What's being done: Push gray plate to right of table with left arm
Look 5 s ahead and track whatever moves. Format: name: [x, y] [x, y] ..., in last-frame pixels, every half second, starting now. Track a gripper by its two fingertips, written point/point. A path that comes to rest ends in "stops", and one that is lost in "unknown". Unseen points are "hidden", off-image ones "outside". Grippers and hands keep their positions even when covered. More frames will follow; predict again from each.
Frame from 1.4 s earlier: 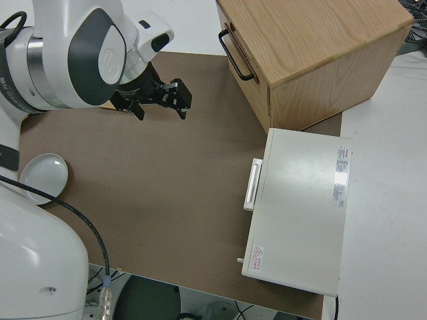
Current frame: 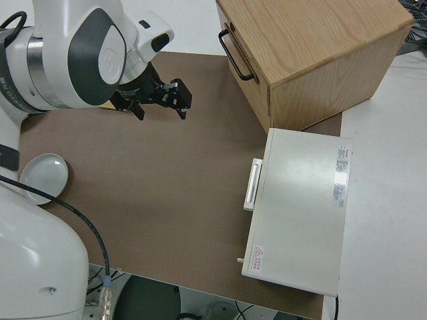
gray plate: [43, 179] [43, 179] [43, 179] [43, 179] [43, 179] [43, 179] [47, 178] [53, 176] [58, 175] [76, 177] [96, 179]
left gripper: outside outside outside [13, 169]/[0, 177] [20, 172]/[5, 180] [28, 176]/[11, 184] [33, 178]/[19, 184] [36, 178]/[27, 182] [39, 179]/[36, 180] [57, 182]/[54, 183] [75, 185]/[73, 186]

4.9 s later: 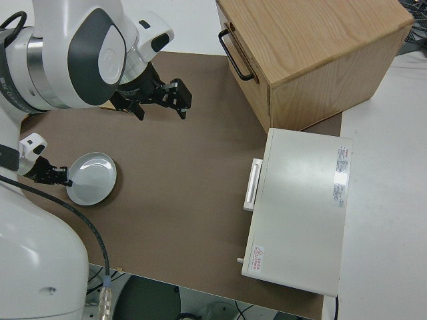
gray plate: [91, 179] [107, 180] [120, 182] [127, 183] [134, 184] [138, 184] stops
left gripper: [71, 185]/[69, 186] [86, 186]/[84, 187] [99, 187]/[96, 189] [107, 189]/[104, 190] [115, 190]/[111, 191] [118, 189]/[110, 192] [116, 186]/[98, 193] [90, 174]/[68, 182] [48, 156]/[26, 163] outside outside

